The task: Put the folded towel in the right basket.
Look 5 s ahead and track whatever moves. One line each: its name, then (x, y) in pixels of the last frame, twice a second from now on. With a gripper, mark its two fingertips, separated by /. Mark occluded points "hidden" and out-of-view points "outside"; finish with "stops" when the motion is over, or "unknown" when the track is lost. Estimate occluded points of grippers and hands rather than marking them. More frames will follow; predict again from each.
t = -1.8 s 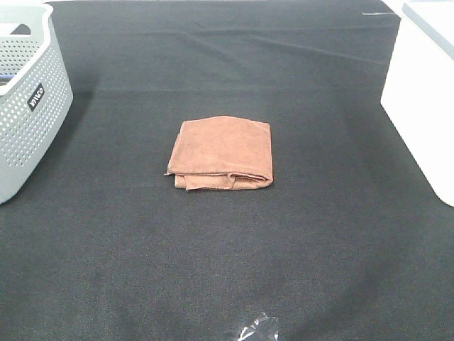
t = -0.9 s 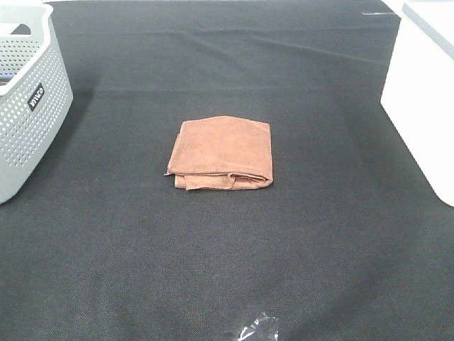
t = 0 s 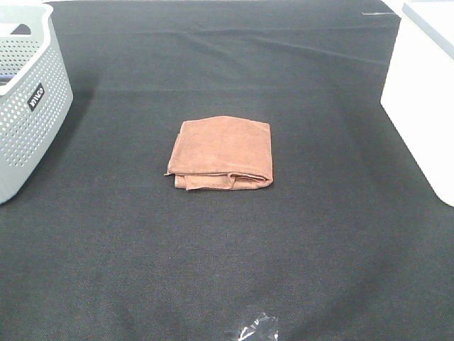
black robot gripper: outside outside outside outside outside outside (435, 72)/(453, 89) (333, 70)/(388, 88) (276, 96)/(329, 116) (261, 131)/(307, 150) (245, 135)/(288, 155)

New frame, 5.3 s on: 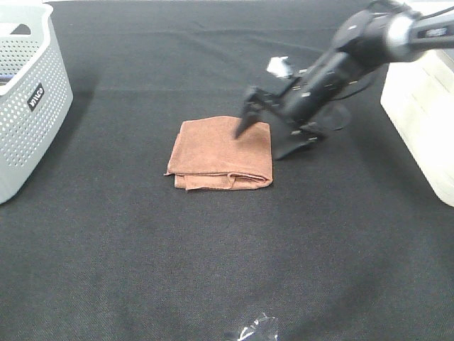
folded orange towel: (222, 153) (193, 160) (187, 158) (194, 105) (216, 57) hidden hidden hidden hidden hidden hidden
black robot gripper: (236, 136)/(277, 157) (170, 151)/(211, 166) (186, 163)/(192, 164) (191, 100)/(196, 102) (214, 57)/(219, 58) outside outside outside outside outside outside

